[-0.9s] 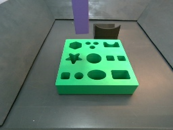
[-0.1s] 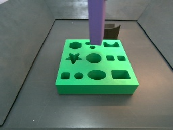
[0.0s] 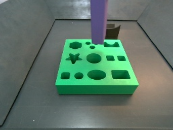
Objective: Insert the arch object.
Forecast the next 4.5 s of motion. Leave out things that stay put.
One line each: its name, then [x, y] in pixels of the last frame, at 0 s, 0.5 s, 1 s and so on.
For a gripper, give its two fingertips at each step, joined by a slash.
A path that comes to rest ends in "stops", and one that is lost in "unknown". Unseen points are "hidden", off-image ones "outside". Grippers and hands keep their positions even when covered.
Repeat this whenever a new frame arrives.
purple arch block: [99, 20] [108, 14] [109, 12] [111, 12] [112, 14] [116, 20] [118, 24] [117, 28] [116, 33] [116, 38]
gripper: outside outside outside outside [115, 1]/outside [117, 12]/[116, 7] [120, 17]/[119, 13] [117, 17]/[116, 13] [119, 27]/[117, 22] [118, 32]/[116, 28]

